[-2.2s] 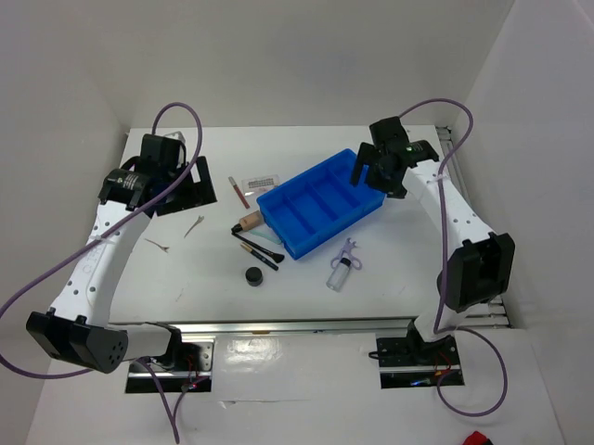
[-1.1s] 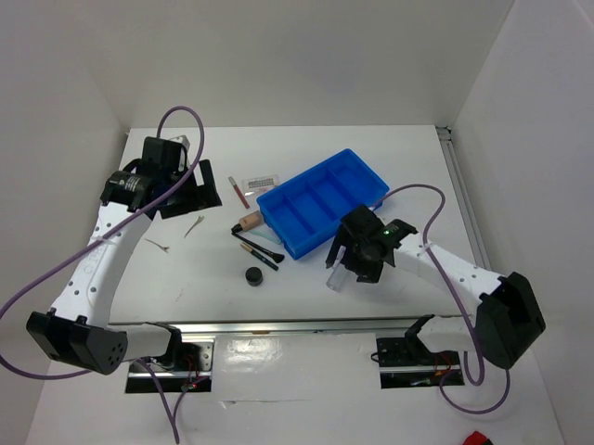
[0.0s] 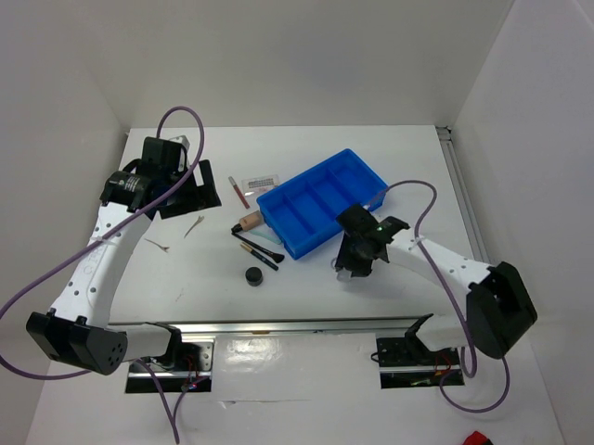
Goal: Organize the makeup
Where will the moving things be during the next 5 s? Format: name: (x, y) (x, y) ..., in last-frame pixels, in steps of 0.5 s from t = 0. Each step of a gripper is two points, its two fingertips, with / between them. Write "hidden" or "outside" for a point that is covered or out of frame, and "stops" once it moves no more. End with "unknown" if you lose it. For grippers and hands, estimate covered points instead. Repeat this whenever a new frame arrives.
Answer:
clear bottle with black cap: (348, 265) hidden hidden hidden (360, 184) stops
robot's left gripper: (187, 210)/(219, 202) (188, 209)/(220, 202) (190, 207)/(222, 200) (194, 207)/(224, 199) (173, 213)/(205, 201) (136, 214)/(168, 193) (152, 216)/(184, 198) (150, 216)/(183, 199) (150, 216)/(182, 198) (151, 214)/(184, 198) (164, 221)/(197, 208)
robot's right gripper: (339, 269)/(350, 274) (342, 187)/(355, 186) (362, 176)/(374, 172) (345, 160)/(366, 155) (252, 199)/(277, 187) (247, 265)/(272, 249) (246, 284)/(270, 270) (244, 283)/(261, 273) (237, 270)/(251, 261) (306, 178)/(322, 178) (347, 159)/(362, 162)

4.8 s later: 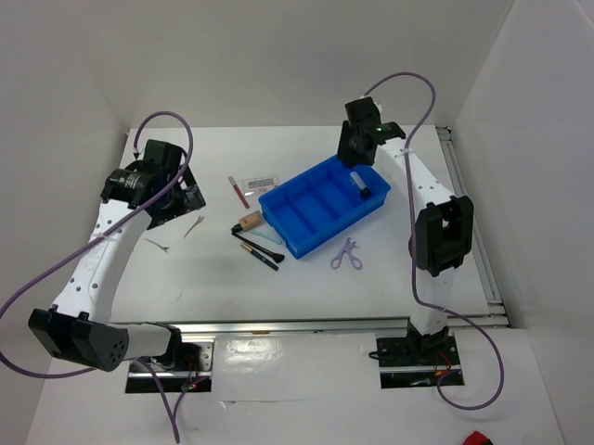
purple eyelash curler: (347, 255) (347, 255) (347, 255) (347, 255) (347, 255) (347, 255) (358, 223) (353, 182) (344, 189) (337, 198) (336, 199)
robot's left gripper: (164, 220)/(196, 207) (164, 221)/(196, 208) (165, 220)/(198, 207) (167, 218)/(199, 206) (171, 216)/(203, 204) (171, 215)/(203, 203) (172, 213)/(203, 201) (172, 211)/(203, 199) (167, 211)/(198, 198) (153, 213)/(179, 200) (169, 218)/(192, 210)
robot's right gripper: (342, 159)/(358, 162) (339, 164)/(357, 167) (328, 157)/(339, 158) (349, 220)/(366, 222) (340, 246)/(362, 250) (340, 248)/(354, 251) (354, 239)/(362, 240) (345, 164)/(352, 164) (333, 178)/(348, 176) (328, 173)/(336, 172) (308, 165)/(317, 164)

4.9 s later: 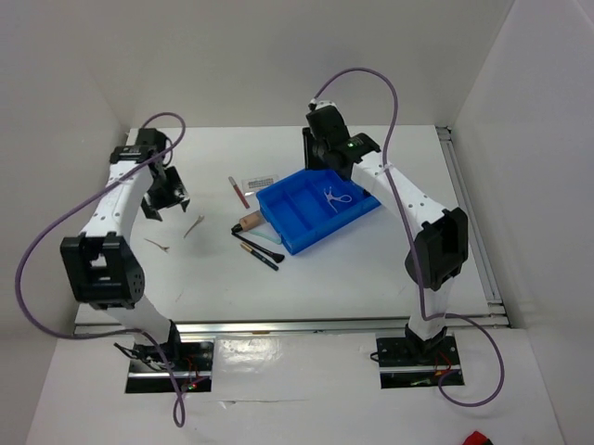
thin gold hair clip: (194, 226) (194, 226) (196, 222) (255, 199) (322, 174) (339, 185) (337, 191) (333, 193) stops
robot's left gripper: (162, 219)/(184, 210) (180, 226)/(203, 220) (192, 220)/(197, 218) (209, 197)/(209, 197) (322, 164)/(322, 164) (346, 180)/(346, 180) (331, 188)/(345, 182) (253, 150)/(265, 143) (147, 241)/(162, 224) (153, 244)/(163, 231) (160, 242)/(161, 240)
robot's right gripper: (308, 161)/(318, 161) (310, 172)/(319, 171) (316, 176)/(325, 175) (323, 173)/(333, 172) (372, 178)/(383, 182) (388, 186)/(399, 191) (385, 188)/(398, 193) (380, 188)/(393, 194) (370, 187)/(385, 192) stops

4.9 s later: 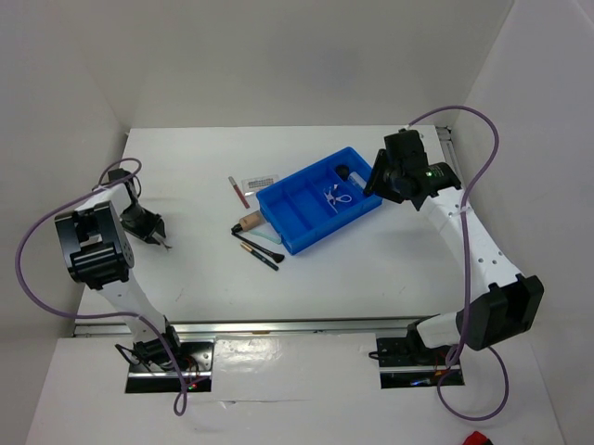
thin rose-gold hair clip: (161, 243) (169, 227) (281, 153) (310, 169) (334, 188) (335, 197) stops
slim red lip gloss: (239, 192) (239, 192) (239, 192) (239, 192) (239, 192) (239, 192) (239, 192) (239, 192) (237, 191) (240, 164) (274, 195)
robot's left gripper: (158, 243)/(163, 237) (170, 224)/(170, 224) (286, 148)/(286, 148) (339, 180)/(339, 180) (334, 182)/(344, 177) (297, 165)/(306, 162) (238, 187)/(247, 183) (233, 189)/(241, 185) (235, 194)/(238, 193) (231, 158)/(234, 156) (280, 206)/(283, 204)

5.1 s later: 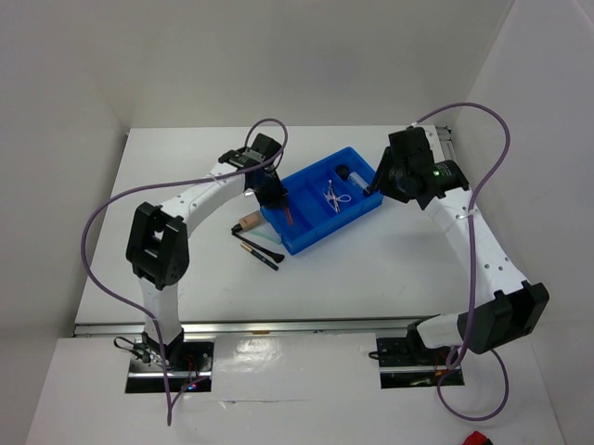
slim red lip gloss: (286, 210) (289, 219) (294, 220) (295, 220) (295, 220) hidden (295, 220) stops
robot's left gripper: (283, 207)/(287, 205) (285, 211)/(293, 208) (271, 194)/(284, 190) (210, 218)/(232, 215) (146, 199)/(171, 181) (144, 216)/(170, 196) (145, 226)/(170, 205) (142, 225)/(168, 204) (142, 225)/(168, 204) (141, 225)/(167, 204) (133, 215)/(158, 192)
robot's right gripper: (373, 186)/(388, 192) (374, 187)/(389, 193) (373, 188)/(388, 194) (347, 192)/(366, 196) (240, 210)/(264, 213) (221, 230)/(243, 237) (228, 225)/(249, 233) (233, 220)/(254, 225) (234, 218)/(251, 220) (224, 215)/(235, 214) (222, 199)/(233, 197)

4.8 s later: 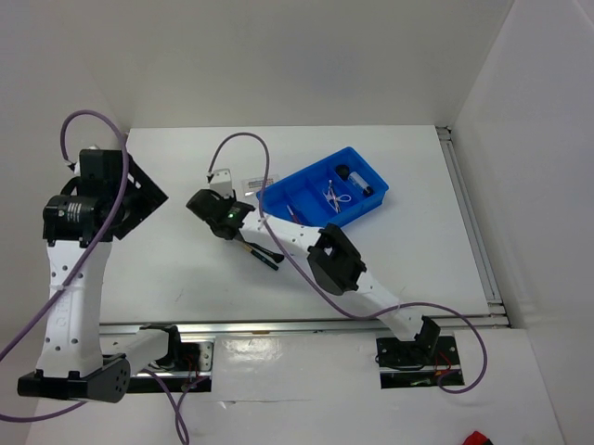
clear false eyelash case: (261, 184) (261, 184) (261, 184) (261, 184) (261, 185) (259, 185) (252, 188) (232, 197) (214, 202) stops
robot's left gripper: (136, 220)/(162, 198) (141, 210)/(164, 188) (199, 189)/(219, 175) (232, 191)/(253, 181) (239, 199)/(260, 190) (239, 194)/(262, 186) (236, 192)/(258, 186) (192, 210)/(214, 203) (178, 208)/(201, 195) (211, 218)/(226, 198) (215, 214)/(226, 193)
robot's right gripper: (220, 215)/(231, 213) (260, 143)/(273, 141) (335, 144)/(346, 142) (353, 163)/(363, 161) (351, 178)/(361, 175) (345, 177)/(372, 170) (344, 166)/(373, 159) (343, 168)/(372, 160) (336, 170)/(365, 161) (336, 166)/(366, 157) (341, 174)/(372, 164)

